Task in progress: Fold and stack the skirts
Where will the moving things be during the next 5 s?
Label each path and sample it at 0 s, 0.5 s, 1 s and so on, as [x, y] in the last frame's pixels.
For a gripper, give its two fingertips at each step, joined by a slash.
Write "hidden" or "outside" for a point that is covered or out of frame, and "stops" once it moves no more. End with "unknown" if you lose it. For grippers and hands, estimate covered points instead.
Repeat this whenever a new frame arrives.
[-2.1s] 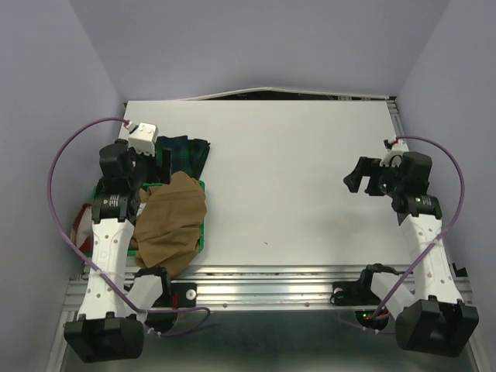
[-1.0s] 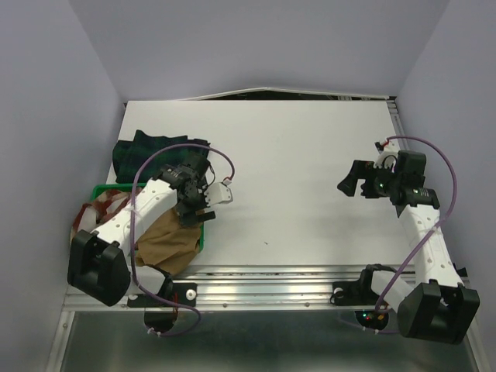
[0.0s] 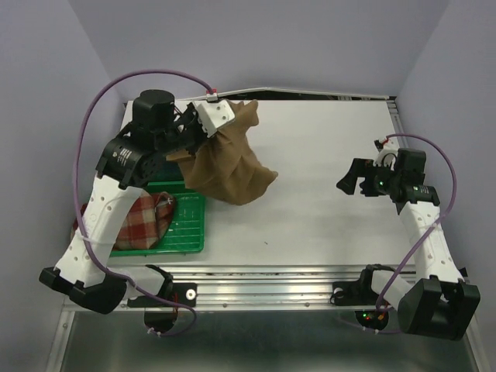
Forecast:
brown pleated skirt: [227, 160] [270, 184] [266, 208] [266, 209] [266, 209] [267, 211] [267, 211] [258, 202] [254, 205] [253, 207] [257, 202]
robot's left gripper: [214, 129]/[214, 129] [250, 189]/[250, 189] [240, 197]/[242, 208] [271, 151]/[274, 166] [283, 174]/[285, 186] [290, 187]/[290, 197] [289, 192]/[289, 192] [263, 173]/[263, 173] [255, 176]/[255, 176] [259, 177]/[259, 177] [257, 182]/[257, 182]
robot's right gripper: [337, 183]/[358, 184] [337, 188]/[359, 186] [335, 202]/[351, 195] [333, 224]/[341, 219] [321, 233]/[325, 228] [320, 231]/[323, 229] [320, 235]/[326, 231] [324, 216]/[333, 205] [308, 209]/[315, 199] [294, 209]/[296, 206] [294, 203]/[294, 203]

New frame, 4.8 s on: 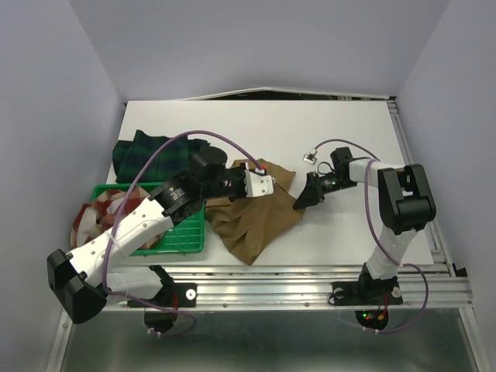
brown pleated skirt: [253, 208] [262, 194] [260, 196] [258, 200] [258, 200] [264, 184] [270, 167] [272, 151] [277, 135] [279, 148] [281, 109]
robot's left gripper: [260, 180]/[260, 180] [248, 193]/[248, 193] [237, 201]/[242, 221] [233, 192]/[244, 207] [240, 203]/[243, 206] [223, 152]/[223, 152] [208, 132]/[208, 132] [205, 104]/[205, 104] [211, 95]/[211, 95] [214, 94]/[214, 94] [230, 59]/[230, 59]
robot's right gripper: [292, 207]/[293, 206] [308, 159]/[308, 159] [308, 206]/[308, 206] [311, 223]/[311, 222] [313, 221]/[313, 220] [321, 188]/[321, 188] [335, 121]/[335, 121] [337, 91]/[337, 91] [352, 80]/[352, 80] [352, 78]/[352, 78] [340, 47]/[340, 47]

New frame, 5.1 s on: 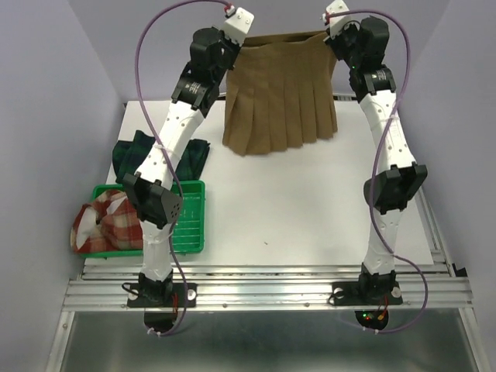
brown pleated skirt: [281, 93] [281, 104] [277, 157] [277, 167] [277, 167] [279, 187] [281, 206] [283, 205] [286, 211] [278, 209] [280, 212]
robot's left gripper: [227, 40]/[227, 40] [229, 124]/[229, 124] [227, 176]/[233, 188] [221, 183]/[230, 198] [234, 173]/[246, 183] [215, 166]/[228, 174] [217, 159]/[229, 169] [222, 195]/[230, 206] [248, 180]/[254, 186] [263, 168]/[269, 174] [254, 168]/[260, 175]
robot's right gripper: [342, 30]/[342, 29] [328, 120]/[329, 120] [336, 195]/[343, 170] [335, 177]/[348, 154] [320, 163]/[329, 156] [324, 209]/[330, 199] [292, 184]/[298, 172] [310, 208]/[315, 200] [311, 223]/[316, 215] [297, 244]/[300, 237] [297, 188]/[303, 179]

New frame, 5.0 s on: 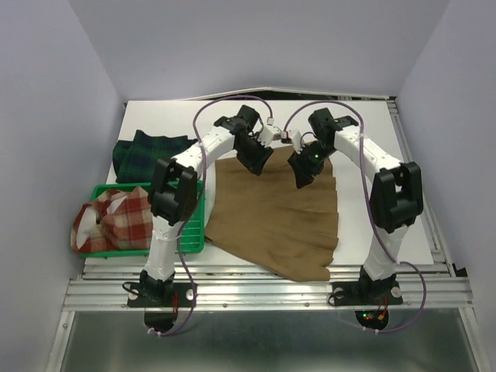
brown pleated skirt: [280, 212] [278, 215] [282, 226] [282, 226] [282, 226] [282, 226] [288, 211] [287, 175] [281, 147] [270, 166] [272, 170]
robot's left gripper: [254, 168]/[260, 175] [243, 190]/[248, 197] [246, 181]/[250, 189] [242, 147]/[246, 155] [238, 159]/[243, 167] [237, 171]/[239, 175] [241, 157]/[241, 158] [240, 128]/[241, 128] [230, 110]/[231, 110] [215, 128]/[215, 129] [215, 157]/[215, 158]
robot's right gripper: [297, 188]/[303, 179] [302, 208]/[306, 200] [305, 197]/[309, 187] [324, 159]/[332, 149] [327, 177]/[332, 167] [331, 178]/[332, 177] [334, 148]/[334, 148] [340, 110]/[340, 110] [339, 84]/[339, 84] [323, 139]/[323, 139] [319, 169]/[319, 169]

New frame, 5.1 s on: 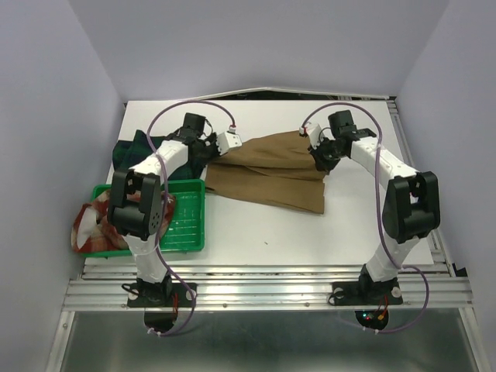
brown pleated skirt: [273, 171] [274, 170] [278, 187] [283, 192] [278, 187] [279, 168] stops
robot's left gripper: [217, 158]/[217, 159] [219, 158]/[220, 159] [220, 185]/[220, 186] [227, 193]/[229, 205] [231, 189]/[234, 198] [256, 199]/[259, 206] [260, 179]/[267, 186] [250, 196]/[257, 202] [253, 199]/[259, 205] [260, 209]/[260, 209] [264, 197]/[271, 204]
robot's right gripper: [319, 168]/[319, 168] [321, 159]/[321, 159] [323, 198]/[323, 198] [321, 212]/[327, 196] [318, 189]/[323, 180] [311, 146]/[324, 135] [319, 161]/[333, 164] [290, 196]/[294, 201] [276, 205]/[278, 208] stops

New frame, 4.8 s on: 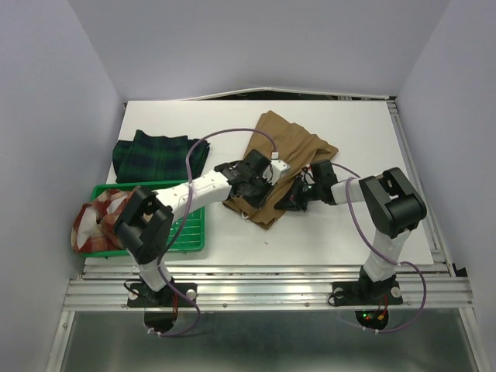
brown pleated skirt: [279, 169] [279, 169] [279, 169] [280, 169] [282, 169] [282, 170] [283, 170] [286, 173] [287, 174] [289, 174] [294, 173]
robot's left gripper: [264, 205]/[264, 205] [253, 194]/[268, 207] [253, 204]/[258, 210] [257, 205]/[257, 205] [272, 204]/[272, 204] [281, 218]/[281, 218] [280, 220]/[280, 220] [272, 223]/[272, 223] stops
robot's right gripper: [275, 207]/[275, 207] [276, 207]/[276, 207] [276, 207]/[276, 207] [276, 207]/[276, 207] [275, 208]/[275, 208] [275, 209]/[275, 209] [279, 204]/[283, 206] [305, 179]/[316, 185] [316, 168]/[330, 175] [326, 164]/[327, 165] [340, 164]/[340, 164]

